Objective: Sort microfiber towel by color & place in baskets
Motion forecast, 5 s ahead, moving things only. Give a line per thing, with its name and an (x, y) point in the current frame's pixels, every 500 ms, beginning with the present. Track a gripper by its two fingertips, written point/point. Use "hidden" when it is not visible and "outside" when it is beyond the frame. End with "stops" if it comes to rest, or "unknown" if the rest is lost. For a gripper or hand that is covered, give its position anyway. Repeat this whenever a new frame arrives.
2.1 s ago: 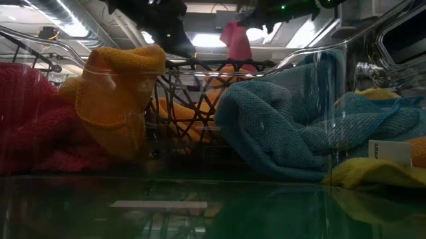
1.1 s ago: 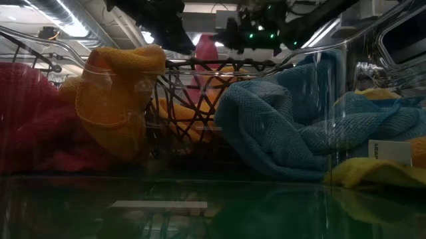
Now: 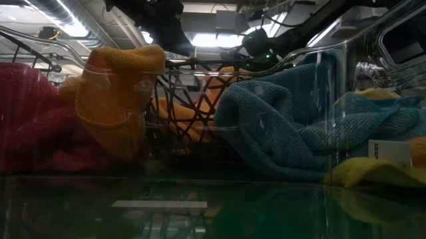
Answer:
clear plastic bin: (220, 139) (220, 139) (220, 139) (216, 139) (216, 139) (216, 139) (215, 139) (214, 139) (214, 139) (213, 139) (205, 138)
light orange towel: (118, 98) (118, 98) (118, 98) (116, 98) (115, 98) (115, 98) (115, 98) (115, 98) (115, 98) (114, 97) (109, 96)
left gripper: (188, 56)/(194, 49) (188, 56)/(194, 50) (188, 56)/(194, 50) (189, 67)/(198, 63) (193, 89)/(205, 84) (193, 105)/(205, 98) (191, 109)/(203, 101) (190, 99)/(201, 93) (193, 73)/(207, 59) (193, 89)/(208, 74) (191, 109)/(205, 99)
right gripper: (223, 61)/(234, 77) (222, 58)/(235, 77) (224, 61)/(236, 78) (227, 59)/(239, 78) (228, 54)/(240, 78) (230, 54)/(240, 75) (230, 57)/(251, 71) (250, 64)/(269, 71) (263, 68)/(274, 70) (263, 66)/(274, 67) (266, 61)/(277, 63)

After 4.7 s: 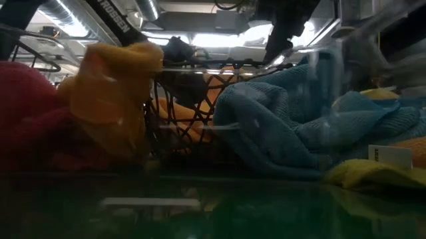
light green towel: hidden hidden hidden hidden hidden hidden hidden (280, 48) (271, 42) (265, 37) (258, 32)
clear plastic bin: (212, 138) (201, 138) stops
left gripper: (190, 108)/(205, 97) (192, 110)/(205, 100) (190, 73)/(205, 65) (184, 58)/(214, 54) (186, 51)/(220, 42) (186, 47)/(224, 36) (186, 46)/(224, 36) (190, 44)/(231, 33) (205, 42)/(251, 25) (214, 40)/(263, 18) (210, 24)/(243, 3)
right gripper: (263, 65)/(274, 65) (268, 58)/(280, 62) (293, 60)/(308, 62) (316, 72)/(336, 72) (322, 82)/(342, 82) (326, 89)/(340, 89) (319, 79)/(326, 80) (293, 44)/(299, 45) (272, 10)/(277, 11) outside outside

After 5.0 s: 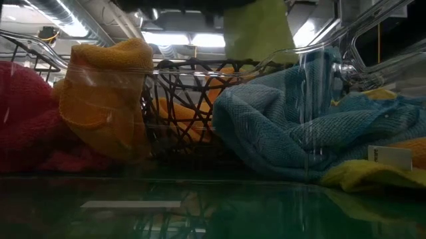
light green towel: (258, 32) (190, 10) hidden (13, 15) hidden hidden hidden hidden hidden hidden hidden
left gripper: (210, 24)/(243, 3) outside outside outside outside outside outside outside (81, 19)/(103, 12) (105, 23)/(112, 5) (106, 23)/(113, 6)
right gripper: outside (276, 3)/(293, 9) (274, 12)/(302, 19) (274, 12)/(302, 19) (271, 19)/(298, 23) (267, 31)/(293, 30) (264, 41)/(288, 35) (261, 53)/(284, 48) (251, 78)/(272, 80) (238, 90)/(257, 94) (236, 95)/(247, 97)

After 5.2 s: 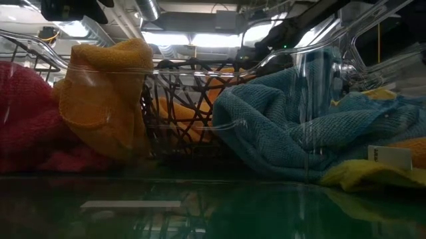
light green towel: hidden hidden hidden (233, 59) (232, 51) (235, 48) (232, 44) (206, 30) (146, 14) (67, 10) (17, 23)
left gripper: (106, 23)/(113, 6) (126, 23)/(131, 9) (153, 17)/(160, 6) (178, 11)/(186, 3) (196, 15)/(206, 5) (213, 30)/(226, 15) (209, 24)/(226, 8) outside outside outside outside
right gripper: (236, 96)/(242, 98) (236, 95)/(241, 97) (238, 61)/(244, 63) (233, 20)/(238, 21) (230, 0)/(236, 0) outside outside outside outside outside outside

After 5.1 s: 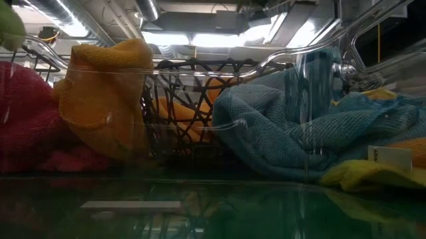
yellow towel: (378, 143) (378, 143) (378, 143) (378, 143) (378, 143) (378, 143) (378, 143) (376, 136) (358, 95) (320, 25) (301, 14)
blue towel: (308, 122) (308, 122) (308, 122) (308, 122) (308, 122) (308, 122) (308, 122) (308, 122) (312, 119) (325, 118) (328, 118)
orange towel: (414, 152) (414, 152) (414, 152) (414, 152) (414, 152) (414, 152) (414, 152) (414, 153) (409, 143) (392, 71) (387, 58)
left gripper: outside outside outside outside outside outside outside outside outside (59, 5)/(88, 7) (82, 14)/(102, 9)
right gripper: outside outside (287, 25)/(304, 36) (315, 32)/(340, 38) (332, 64)/(359, 64) (338, 82)/(367, 81) (347, 90)/(367, 88) (345, 78)/(352, 77) (329, 21)/(336, 19) outside outside

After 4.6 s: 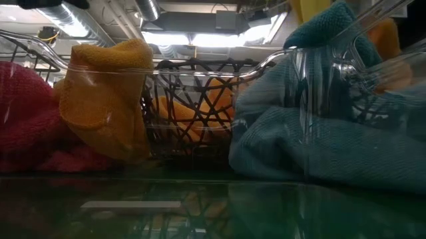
yellow towel: (313, 11) (298, 15) (283, 19) (251, 53) (219, 88) (186, 123) (194, 130) (196, 133) stops
left gripper: (59, 5)/(88, 7) (88, 16)/(105, 9) (118, 26)/(123, 11) outside outside outside outside outside outside outside outside

